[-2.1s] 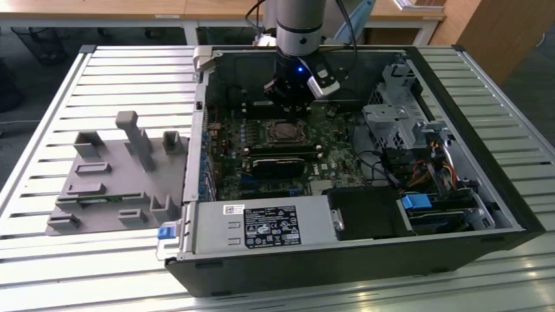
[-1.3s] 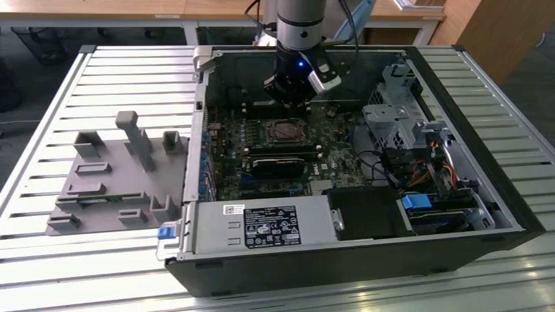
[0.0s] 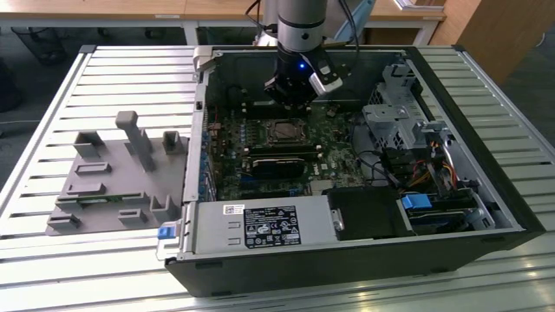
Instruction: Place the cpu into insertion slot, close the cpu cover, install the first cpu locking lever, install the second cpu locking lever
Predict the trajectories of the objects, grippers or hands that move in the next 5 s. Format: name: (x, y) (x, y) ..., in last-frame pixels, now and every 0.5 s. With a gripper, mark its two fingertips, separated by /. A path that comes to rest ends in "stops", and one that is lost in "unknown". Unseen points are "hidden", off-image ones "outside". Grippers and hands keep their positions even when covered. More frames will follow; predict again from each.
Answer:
gripper: (292, 121)/(292, 121) (292, 122)/(292, 122) (292, 123)/(292, 123) (293, 124)/(292, 124) (293, 126)/(293, 126) (293, 125)/(293, 125) (294, 122)/(293, 122) (294, 120)/(294, 120) (295, 123)/(294, 123) (295, 128)/(295, 128) (296, 132)/(296, 132)

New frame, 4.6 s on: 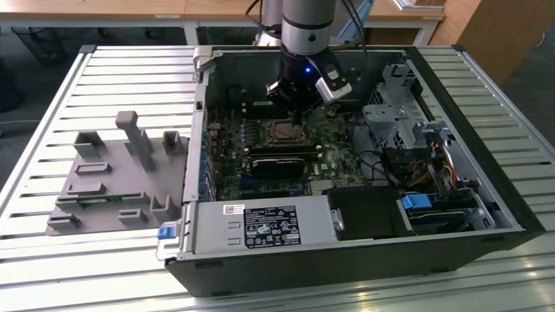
gripper: (296, 129)/(295, 129) (296, 133)/(296, 133) (297, 137)/(296, 137) (297, 140)/(297, 140) (292, 141)/(292, 141) (287, 142)/(287, 142) (282, 143)/(282, 143) (281, 142)/(281, 142) (280, 145)/(280, 145) stops

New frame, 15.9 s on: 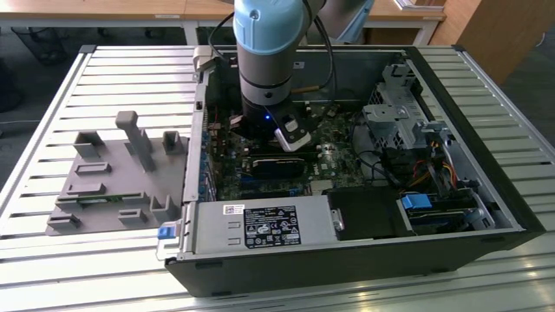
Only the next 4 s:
gripper: (264, 151)/(264, 151) (264, 151)/(264, 151) (264, 149)/(264, 149) (264, 148)/(264, 149) (264, 148)/(264, 148) (264, 146)/(264, 146) (264, 144)/(264, 144) (264, 141)/(264, 141) (264, 139)/(264, 139)

